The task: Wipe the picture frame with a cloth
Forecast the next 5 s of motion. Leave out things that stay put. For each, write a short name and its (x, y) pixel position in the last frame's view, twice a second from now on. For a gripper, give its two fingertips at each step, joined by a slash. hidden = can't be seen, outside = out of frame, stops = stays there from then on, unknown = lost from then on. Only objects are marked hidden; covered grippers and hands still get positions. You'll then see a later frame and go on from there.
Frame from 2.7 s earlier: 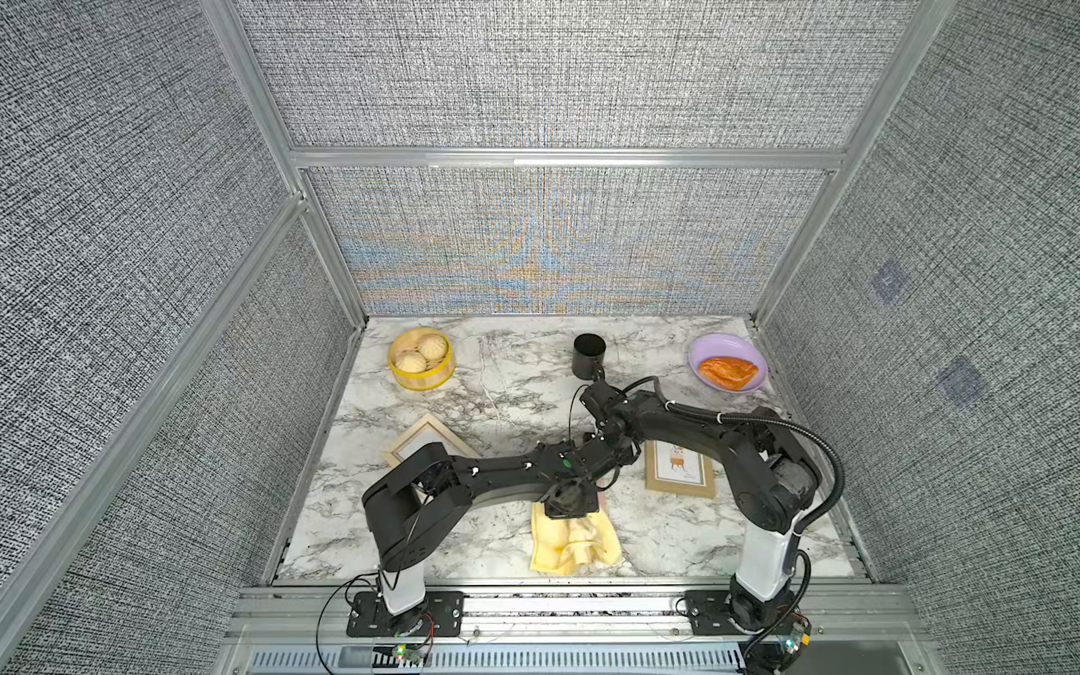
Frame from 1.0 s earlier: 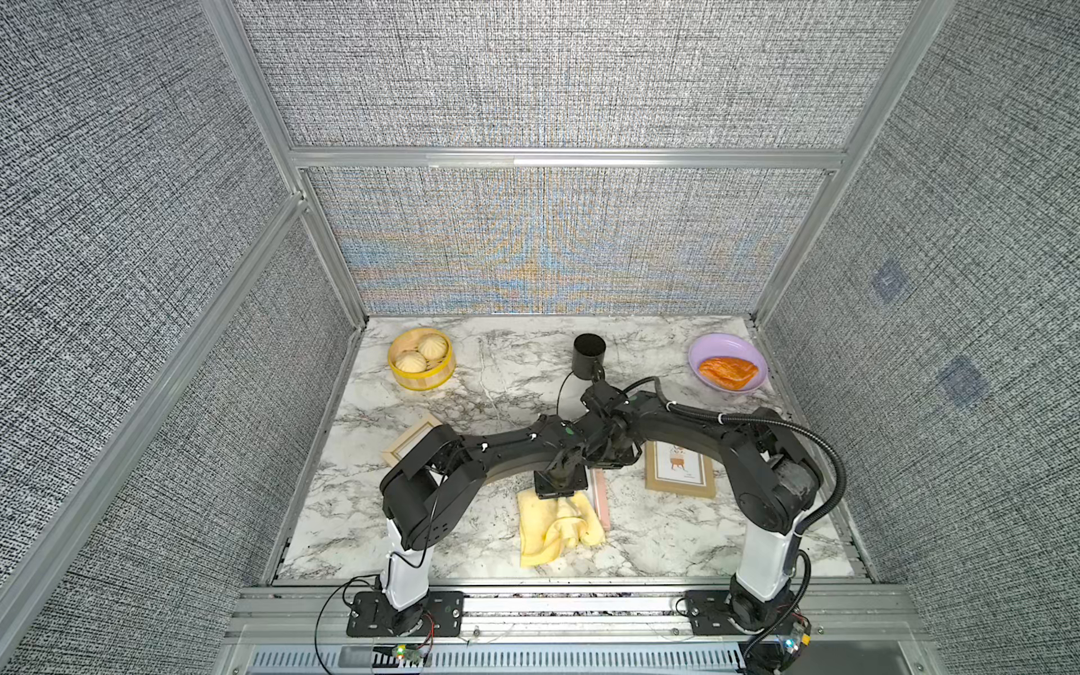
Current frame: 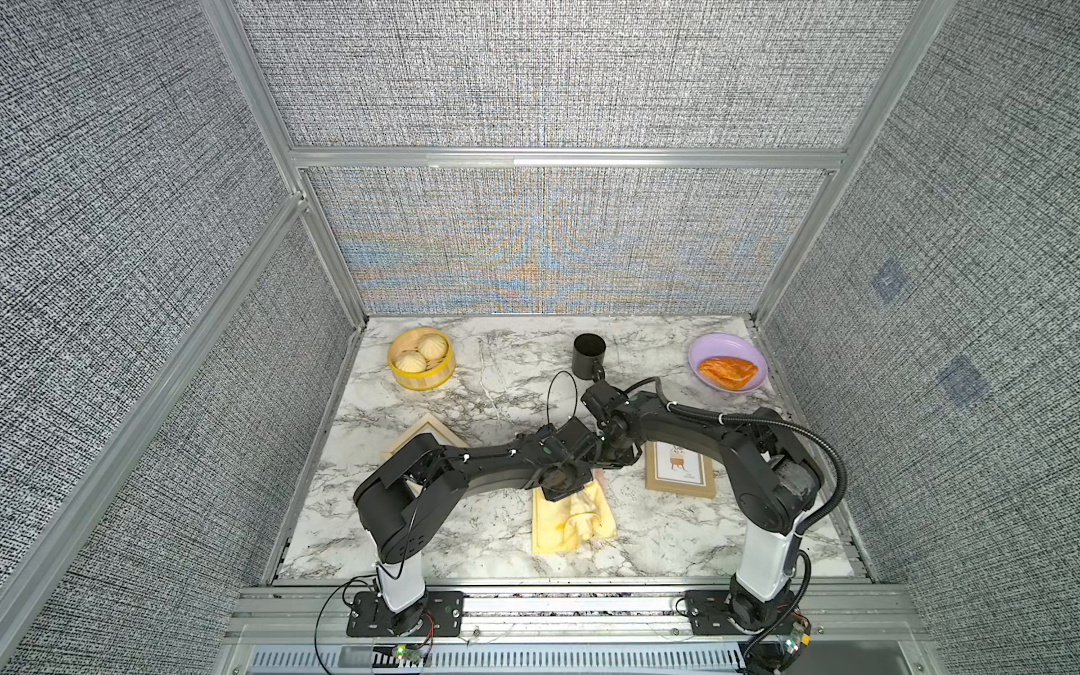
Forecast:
yellow cloth: (570, 516) (572, 516) (571, 526) (572, 507) (568, 495) (560, 513) (557, 502) (566, 510) (570, 512) (567, 494) (561, 523)
robot's left gripper: (576, 482)/(577, 481) (569, 462)/(570, 462) (574, 504)/(575, 504) (569, 468)/(570, 468) (570, 467)/(571, 467) (551, 490)/(552, 489) (551, 457)/(552, 457) (568, 478)/(569, 478) (576, 503)/(577, 502) (564, 461)/(565, 461) (557, 501)/(557, 500)

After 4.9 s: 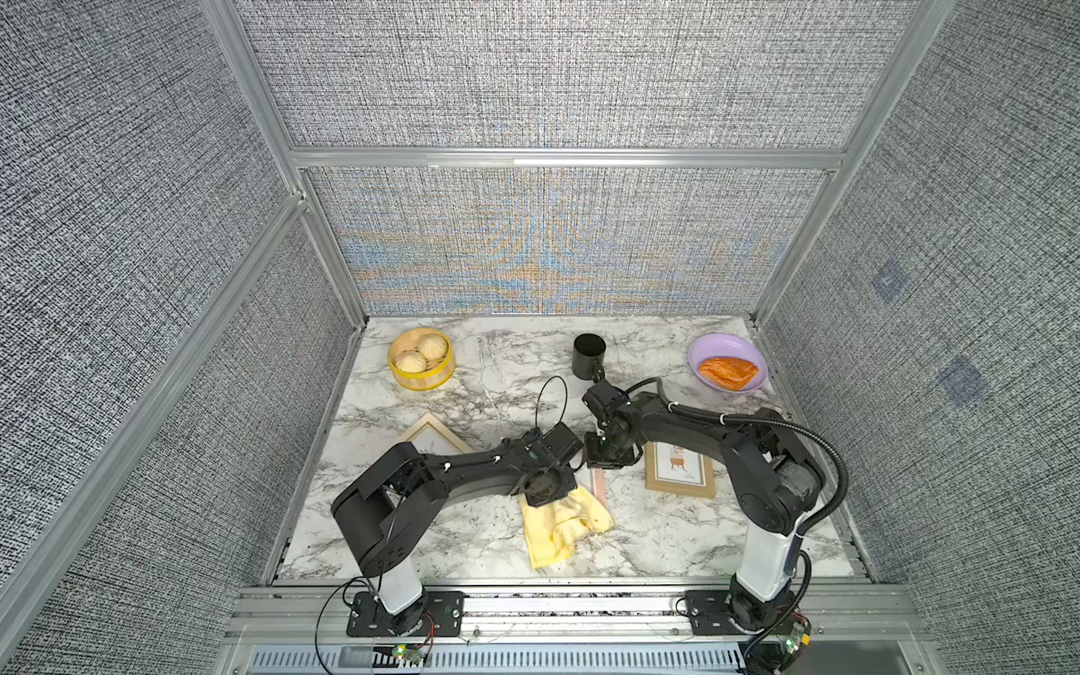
yellow cloth: (562, 523) (556, 522) (559, 503) (569, 475) (573, 465) (572, 463) (572, 453) (603, 437) (603, 443) (593, 453) (599, 461)
robot's left gripper: (558, 496)/(559, 495) (554, 482)/(555, 481) (549, 466)/(550, 465) (572, 431)/(573, 430) (585, 421)/(585, 421) (588, 418)/(588, 418) (586, 414)/(586, 413) (557, 432)/(574, 408) (531, 473)/(561, 456) (539, 491)/(563, 482) (555, 487)/(568, 483)
robot's right gripper: (591, 468)/(599, 468) (588, 455)/(606, 456) (586, 448)/(611, 449) (572, 450)/(593, 445) (565, 451)/(589, 446) (558, 450)/(583, 444) (565, 440)/(570, 438) (596, 428)/(597, 428) (614, 453)/(615, 453) (587, 445)/(588, 445) (596, 459)/(597, 458)

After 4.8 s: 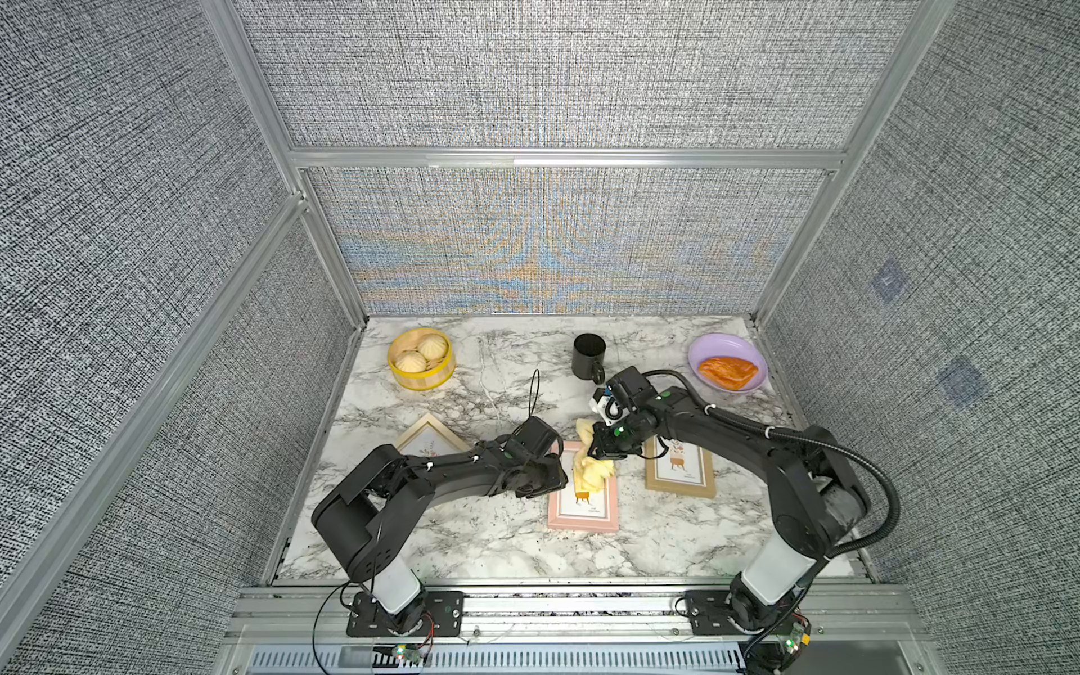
yellow cloth: (591, 459) (602, 462) (597, 459) (581, 452) (577, 454) (587, 461) (588, 475) (601, 511) (601, 487) (600, 497) (600, 507)
robot's left gripper: (549, 487)/(565, 482) (557, 488)/(571, 485) (558, 487)/(566, 487) (546, 501)/(556, 500) stops
robot's right gripper: (588, 453)/(589, 453) (595, 458)/(596, 458) (593, 452)/(595, 452) (561, 451)/(562, 451) (585, 454)/(587, 454) (561, 463)/(562, 463) (596, 454)/(597, 454) (595, 509)/(596, 509) (591, 486)/(592, 486) (594, 481)/(595, 481) (592, 509)/(593, 509)

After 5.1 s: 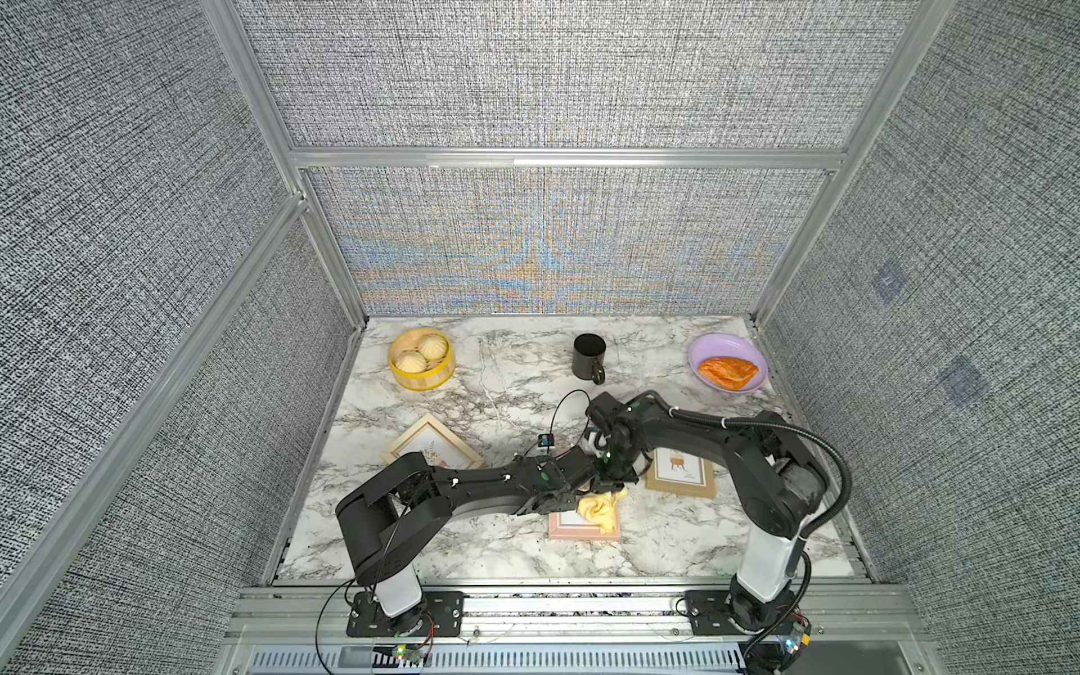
yellow cloth: (601, 503) (607, 517) (612, 510) (617, 477) (624, 530) (615, 484) (624, 513) (619, 540) stops
robot's right gripper: (592, 493)/(593, 493) (598, 470)/(600, 470) (612, 516)/(613, 516) (609, 447)/(610, 447) (617, 535)/(619, 535) (603, 464)/(604, 464) (619, 520)/(621, 519) (612, 545)/(613, 544) (612, 542)/(614, 542) (585, 530)/(586, 530) (615, 542)/(616, 542)

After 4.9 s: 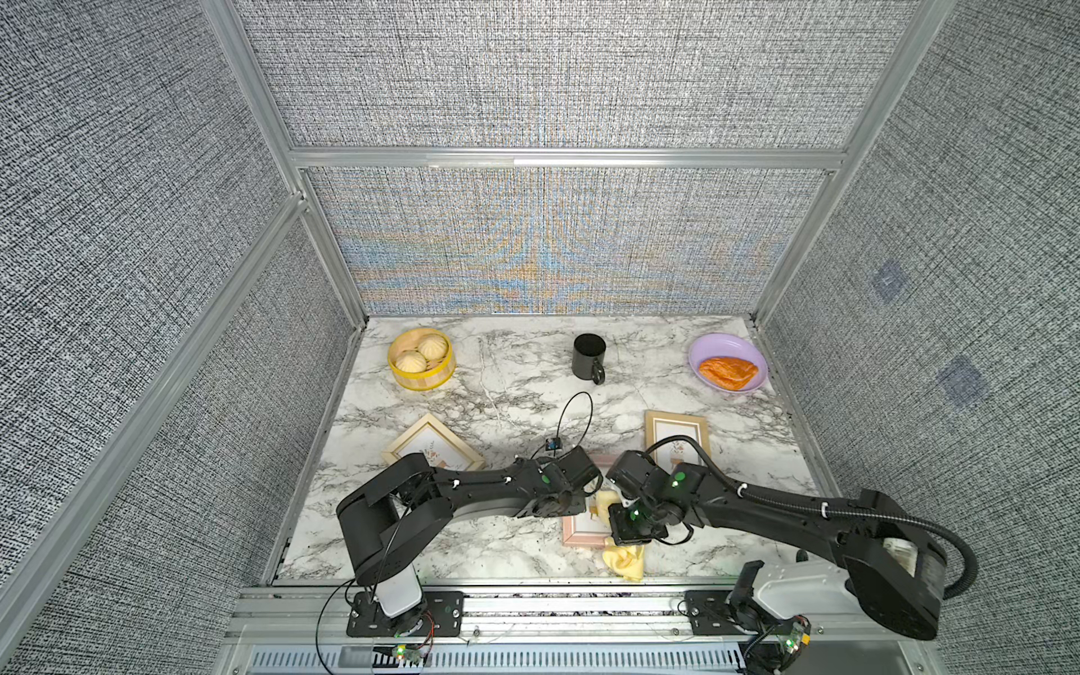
yellow cloth: (621, 543) (608, 558) (614, 558) (627, 552) (641, 545) (629, 558) (615, 565) (621, 552) (607, 555) (598, 556) (591, 557)
pink picture frame: (597, 501) (597, 499) (605, 496) (615, 495) (618, 496) (596, 517) (579, 526) (584, 508) (582, 501) stops
robot's left gripper: (561, 510)/(570, 509) (562, 510)/(571, 509) (562, 509)/(572, 507) (585, 514)/(594, 510) (585, 512)/(594, 510) (557, 535)/(567, 532) (542, 539)/(552, 537) (552, 514)/(561, 511) stops
robot's right gripper: (613, 539)/(615, 539) (597, 556)/(599, 556) (624, 542)/(625, 542) (606, 543)/(607, 543) (631, 533)/(633, 533) (611, 555)/(612, 555) (602, 544)/(603, 544) (611, 537)/(612, 537) (592, 539)/(594, 539) (598, 536)/(599, 536) (573, 537)/(574, 537)

